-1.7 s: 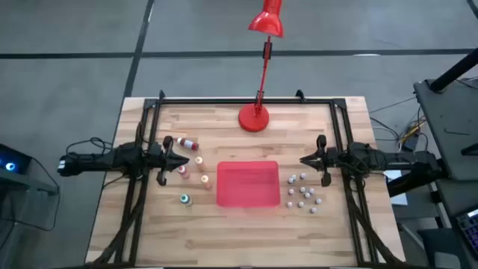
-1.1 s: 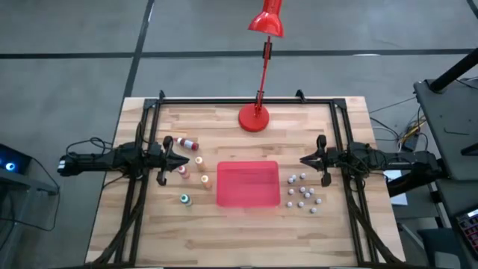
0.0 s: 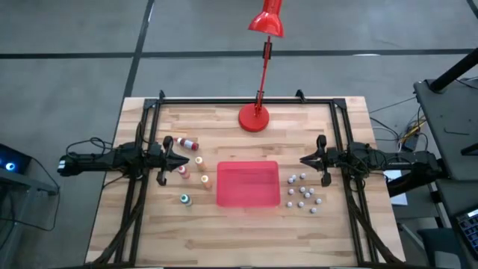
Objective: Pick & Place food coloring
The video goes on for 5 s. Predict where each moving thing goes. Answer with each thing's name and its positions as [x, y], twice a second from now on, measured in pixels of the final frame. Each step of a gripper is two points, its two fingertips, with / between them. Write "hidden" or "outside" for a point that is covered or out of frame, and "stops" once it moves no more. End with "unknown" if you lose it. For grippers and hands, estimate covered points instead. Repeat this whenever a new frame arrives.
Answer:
robot's left gripper: [191, 163]/[191, 163] [191, 163]/[191, 163] [191, 163]/[191, 163] [191, 163]/[191, 163] [191, 163]/[191, 163] [190, 162]/[190, 162] [184, 155]/[184, 155] [168, 146]/[168, 146] [158, 142]/[158, 142] [183, 153]/[183, 153] [191, 159]/[191, 159]
robot's right gripper: [300, 161]/[300, 160] [300, 161]/[300, 160] [300, 161]/[300, 160] [300, 161]/[300, 160] [300, 161]/[300, 160] [300, 161]/[300, 160] [304, 156]/[303, 154] [327, 142]/[327, 141] [330, 141]/[329, 140] [308, 152]/[307, 151] [301, 158]/[301, 157]

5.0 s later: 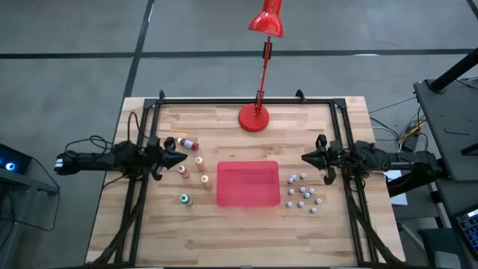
robot's left gripper: [191, 159]/[191, 159] [185, 152]/[185, 152] [179, 148]/[179, 148] [179, 148]/[179, 148] [175, 145]/[175, 145] [159, 134]/[159, 134] [159, 131]/[159, 131] [172, 132]/[172, 132] [188, 141]/[188, 141] [182, 139]/[182, 139] [182, 140]/[182, 140]
robot's right gripper: [301, 158]/[301, 157] [313, 149]/[313, 148] [320, 145]/[319, 144] [319, 145]/[319, 144] stops

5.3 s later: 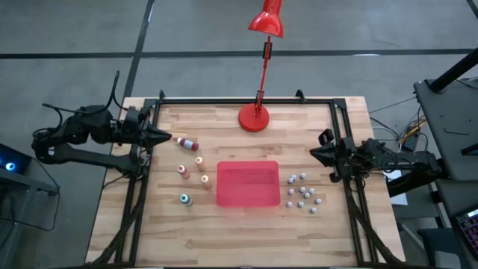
robot's left gripper: [182, 140]/[182, 140] [184, 140]/[184, 140] [185, 142]/[185, 142] [186, 138]/[186, 139] [188, 134]/[189, 141] [192, 140]/[193, 149] [194, 148]/[194, 157] [190, 144]/[191, 154] [192, 145]/[195, 155] [199, 150]/[202, 160] [197, 150]/[199, 160]

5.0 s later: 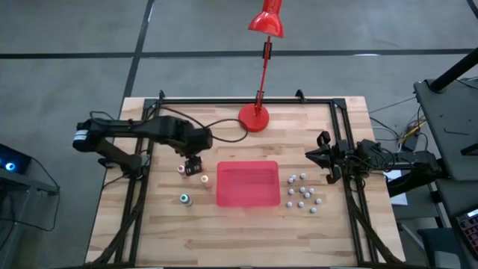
orange food coloring bottle: [200, 164] [200, 164] [200, 164] hidden hidden hidden hidden hidden hidden [217, 150] [223, 150]
robot's left gripper: [197, 150]/[199, 160] [195, 147]/[196, 158] [199, 152]/[200, 162] [199, 154]/[201, 164] [199, 156]/[201, 166] [199, 157]/[202, 166] [199, 157]/[202, 164] [200, 159]/[201, 163] [204, 153]/[206, 157] [214, 141]/[215, 145] [221, 147]/[222, 151]

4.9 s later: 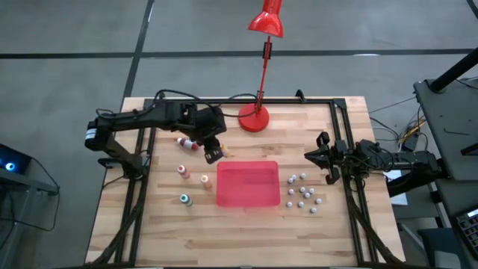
orange food coloring bottle: [223, 150] hidden hidden hidden hidden hidden hidden hidden hidden [238, 170] [238, 170]
robot's left gripper: [218, 144]/[220, 148] [232, 149]/[233, 153] [236, 159]/[237, 164] [237, 164]/[238, 168] [239, 163]/[239, 167] [237, 164]/[238, 168] [238, 163]/[239, 167] [237, 162]/[239, 168] [238, 164]/[239, 172] [232, 151]/[234, 159] [221, 137]/[224, 145]

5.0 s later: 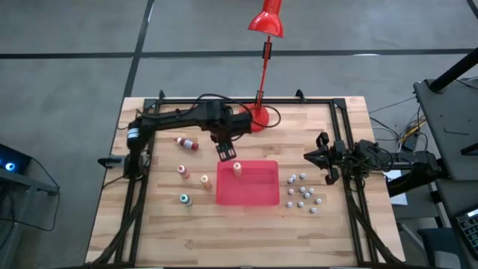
robot's left gripper: [221, 137]/[224, 145] [201, 140]/[205, 148] [198, 145]/[203, 152] [216, 149]/[219, 157] [227, 158]/[229, 166] [234, 161]/[235, 169] [237, 161]/[238, 170] [238, 162]/[239, 170] [238, 163]/[239, 171] [237, 162]/[238, 170] [235, 158]/[236, 166]

